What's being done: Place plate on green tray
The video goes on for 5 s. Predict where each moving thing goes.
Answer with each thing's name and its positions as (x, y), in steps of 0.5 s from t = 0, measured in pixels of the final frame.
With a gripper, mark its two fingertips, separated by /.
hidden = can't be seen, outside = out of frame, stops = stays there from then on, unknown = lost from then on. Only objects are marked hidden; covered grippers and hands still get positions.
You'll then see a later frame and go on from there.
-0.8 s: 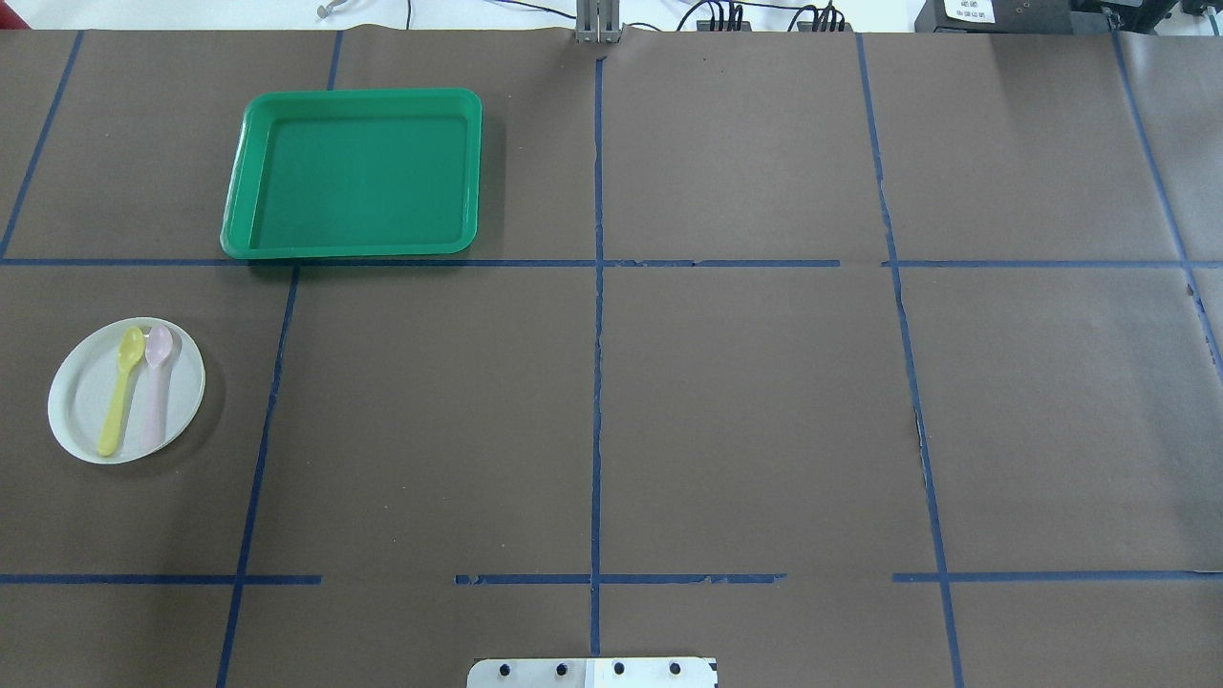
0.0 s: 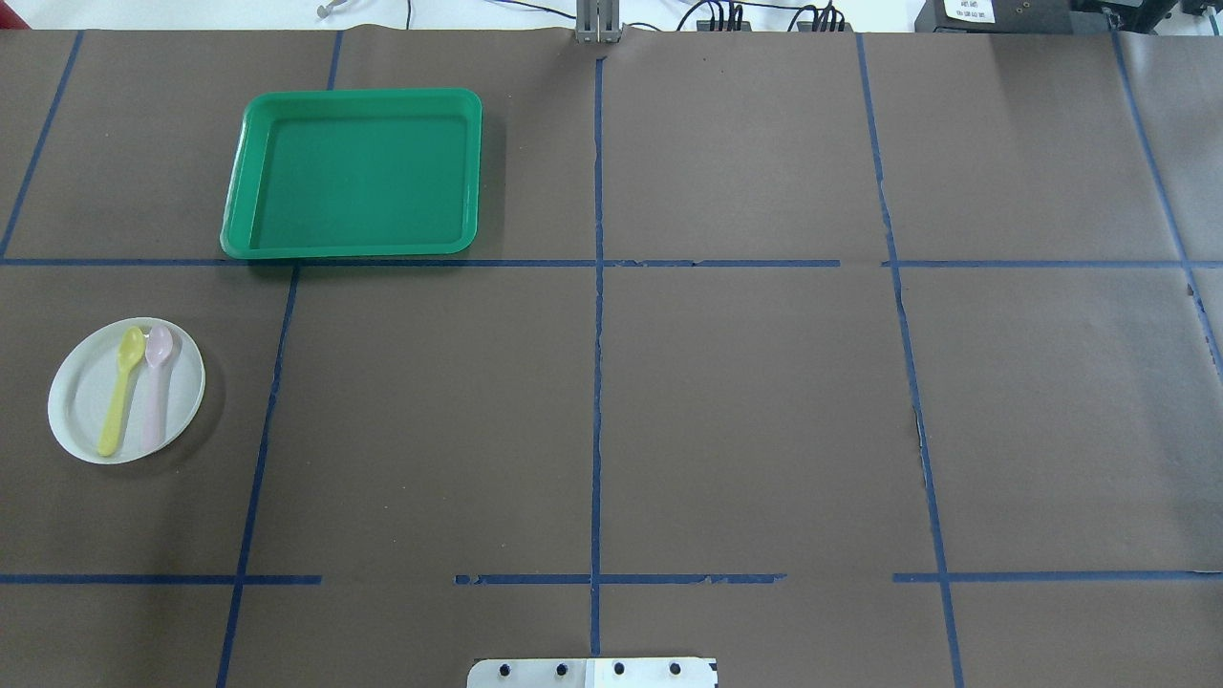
white plate: (126, 390) (126, 390) (126, 390) (126, 390) (126, 390) (129, 394) (135, 374) (170, 296) (245, 186) (301, 176) (350, 169)
yellow plastic spoon: (120, 388) (120, 388) (120, 388) (120, 388) (120, 388) (124, 392) (129, 374) (163, 296) (238, 186) (294, 176) (343, 169)
pink plastic spoon: (155, 384) (155, 384) (155, 384) (155, 384) (155, 384) (158, 387) (165, 368) (200, 289) (275, 179) (329, 171) (375, 165)
robot's left gripper: outside outside outside/(29, 372) (3, 373)/(65, 375) (26, 375)/(77, 378) (64, 384)/(65, 384) (73, 388)/(74, 388) (85, 299)/(86, 298) (181, 175)/(182, 174) (253, 145)/(254, 145) (285, 165)/(286, 165)

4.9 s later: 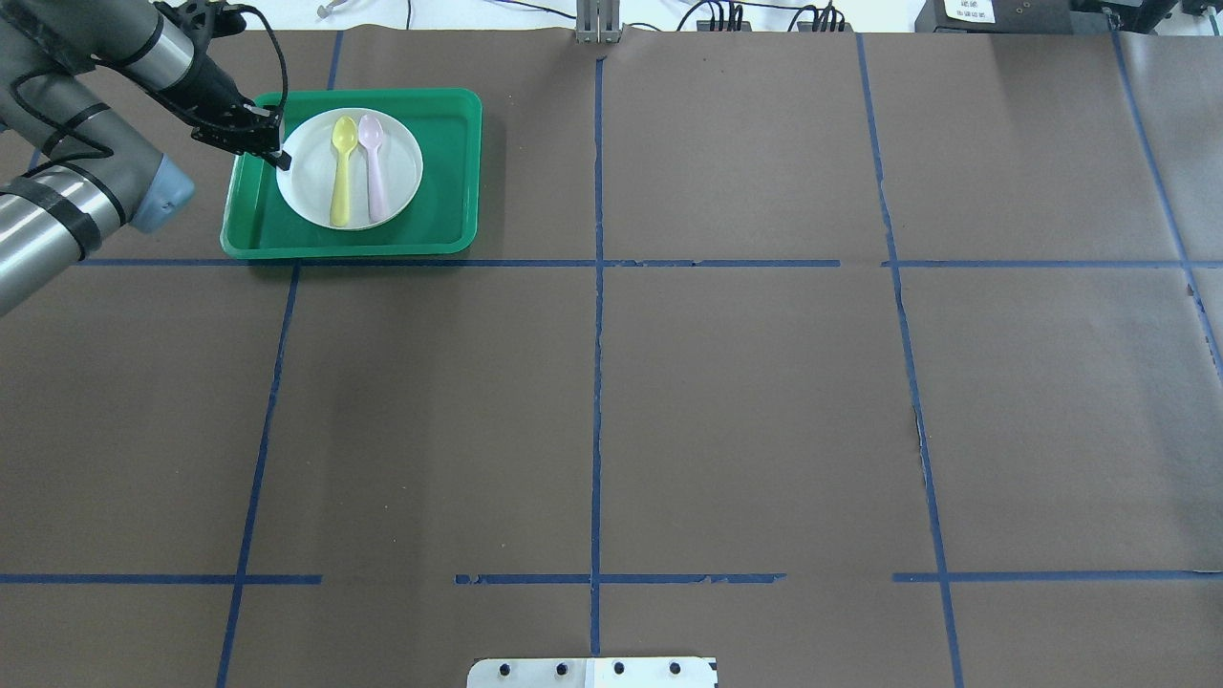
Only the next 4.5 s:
robot's left gripper: (283, 164)/(284, 164) (270, 156)/(296, 154) (203, 154)/(261, 143) (35, 167)/(103, 163) outside outside outside stops

